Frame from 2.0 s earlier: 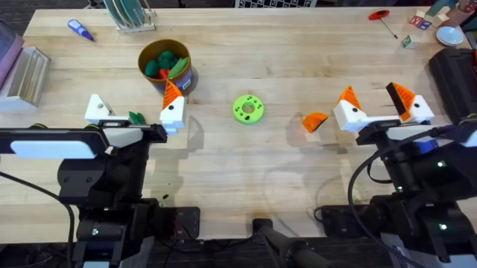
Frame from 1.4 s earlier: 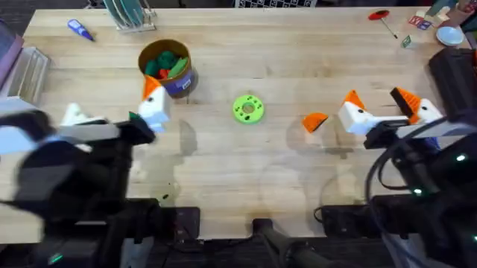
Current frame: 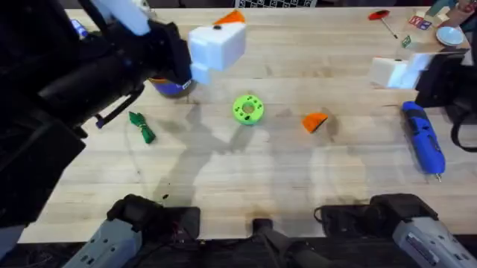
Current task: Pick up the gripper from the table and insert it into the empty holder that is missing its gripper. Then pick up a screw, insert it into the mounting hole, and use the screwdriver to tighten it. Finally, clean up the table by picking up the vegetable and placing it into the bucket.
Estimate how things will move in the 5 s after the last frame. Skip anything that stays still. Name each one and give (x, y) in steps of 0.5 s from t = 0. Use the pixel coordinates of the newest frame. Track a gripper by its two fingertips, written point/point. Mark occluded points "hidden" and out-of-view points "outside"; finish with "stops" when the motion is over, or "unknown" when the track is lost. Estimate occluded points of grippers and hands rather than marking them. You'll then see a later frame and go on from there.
orange gripper finger: (315, 121) (315, 121) (315, 121) (315, 121) (315, 121) (315, 121) (315, 121) (315, 121) (315, 121) (315, 121) (316, 101)
left gripper: (139, 0)/(238, 10) (160, 13)/(253, 36) (165, 59)/(244, 92) (180, 97)/(242, 122) (180, 97)/(242, 122) (180, 97)/(242, 122) (202, 106)/(256, 147) (212, 112)/(261, 162) stops
right gripper: (375, 80)/(376, 59) (375, 80)/(376, 59) (375, 80)/(376, 59) (375, 80)/(376, 59) (374, 80)/(376, 59) (373, 80)/(375, 59) (361, 91)/(364, 71) (317, 128)/(315, 111) (317, 126)/(314, 114) (317, 124)/(314, 117) (320, 103)/(318, 98)

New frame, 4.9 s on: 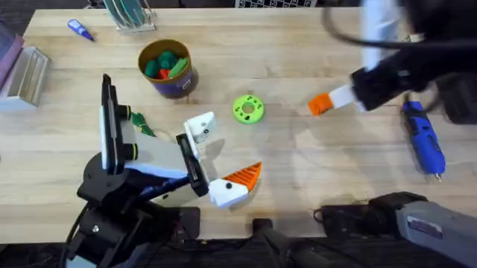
orange gripper finger: (321, 103) (297, 92) (256, 119) (238, 121) (227, 125) (218, 124) (210, 122) (205, 120) (205, 120) (206, 121) (209, 122)
left gripper: (212, 112)/(261, 162) (212, 112)/(261, 162) (212, 112)/(261, 162) (212, 112)/(261, 162) (212, 112)/(261, 162) (209, 110)/(259, 156) (206, 109)/(257, 151) (201, 107)/(254, 145) (201, 106)/(254, 144) (202, 106)/(255, 146) (209, 109)/(256, 150)
right gripper: (323, 105)/(321, 100) (304, 94)/(304, 91) (261, 116)/(263, 123) (246, 116)/(249, 124) (235, 118)/(238, 127) (223, 116)/(227, 126) (211, 115)/(216, 125) (205, 112)/(210, 123) stops

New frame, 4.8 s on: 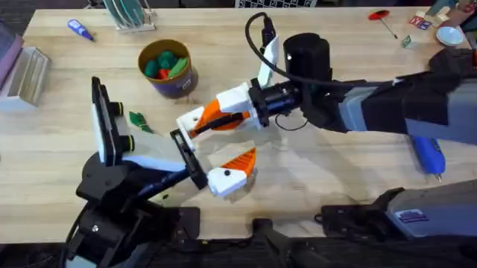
orange gripper finger: (207, 121) (211, 124) (215, 126) stops
small black screw: hidden hidden (247, 118) hidden hidden hidden hidden hidden hidden hidden (254, 75)
green ring-shaped screw holder: hidden hidden (248, 109) (248, 109) (248, 109) (248, 109) (247, 110) (247, 110) (247, 109) (251, 106) (256, 102)
left gripper: (203, 106)/(256, 147) (218, 114)/(258, 153) (233, 121)/(260, 159) (239, 124)/(261, 162) stops
right gripper: (200, 116)/(205, 127) (207, 105)/(215, 118) (214, 94)/(225, 110) (223, 96)/(234, 109) (234, 108)/(243, 112) (244, 120)/(252, 115) (244, 119)/(249, 116) (245, 117)/(248, 115) (246, 116)/(249, 114) (249, 97)/(252, 95) (253, 73)/(256, 72)

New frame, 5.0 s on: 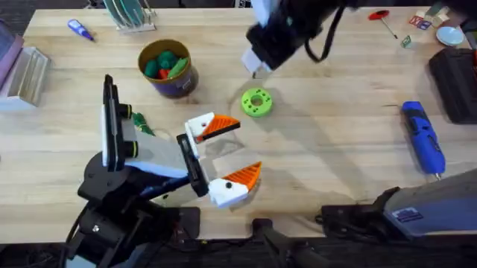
orange gripper finger: (217, 127) (217, 127) (217, 127) (217, 127) (217, 127) (218, 127) (218, 128) (218, 127) (218, 127) (221, 132) (226, 138)
small black screw: (254, 75) (234, 96) (214, 116) (202, 127) (204, 124) (205, 124) hidden hidden (204, 124) (206, 130) (209, 137)
left gripper: (239, 124)/(261, 162) (240, 124)/(261, 162) (240, 124)/(261, 162) (240, 124)/(262, 162) (240, 124)/(262, 163) (241, 125)/(262, 164) (241, 126)/(262, 164) (241, 124)/(262, 163) (240, 124)/(262, 163) (243, 129)/(258, 157) (247, 135)/(254, 149)
right gripper: (253, 73)/(256, 72) (233, 93)/(236, 92) (213, 113)/(216, 112) (201, 124)/(205, 124) (202, 123)/(206, 122) (203, 123)/(207, 122) (203, 125)/(207, 124) (198, 133)/(210, 113) (219, 126)/(237, 104) (240, 137)/(258, 112) (261, 151)/(278, 125)

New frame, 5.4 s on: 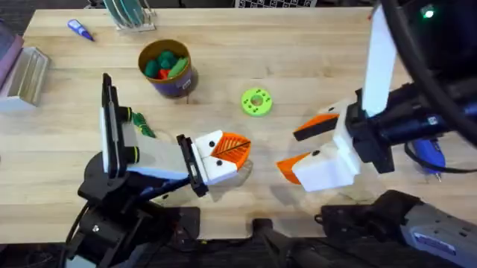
blue electric screwdriver: (424, 139) (424, 139) (424, 139) (424, 139) (424, 139) (424, 139) (424, 139) (423, 140) (424, 128) (434, 95) (385, 66)
right gripper: (277, 163)/(294, 136) (304, 127)/(329, 117) (388, 101)/(435, 103) (424, 117)/(468, 115) (402, 129)/(440, 126) (394, 129)/(433, 125) (397, 123)/(428, 122) (401, 122)/(424, 121) (407, 108)/(431, 107) (422, 73)/(449, 71) (380, 39)/(403, 36)

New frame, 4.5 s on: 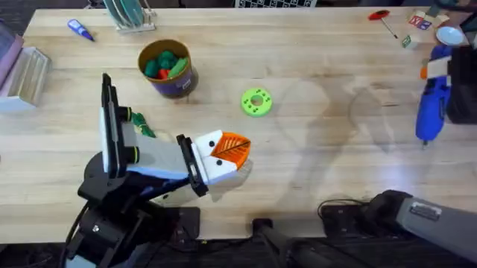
blue electric screwdriver: (434, 95) (385, 66) (335, 36) (267, 36) (221, 56) (219, 59) (218, 63) (217, 65) (219, 64) (219, 64) (223, 59)
right gripper: (422, 73)/(449, 71) (380, 39)/(403, 36) (339, 4)/(358, 0) (262, 4)/(287, 0) (202, 27)/(242, 0) (200, 35)/(239, 9) (198, 42)/(236, 18) (197, 48)/(234, 26) (200, 47)/(236, 27) (200, 47)/(236, 28) (205, 39)/(241, 23)

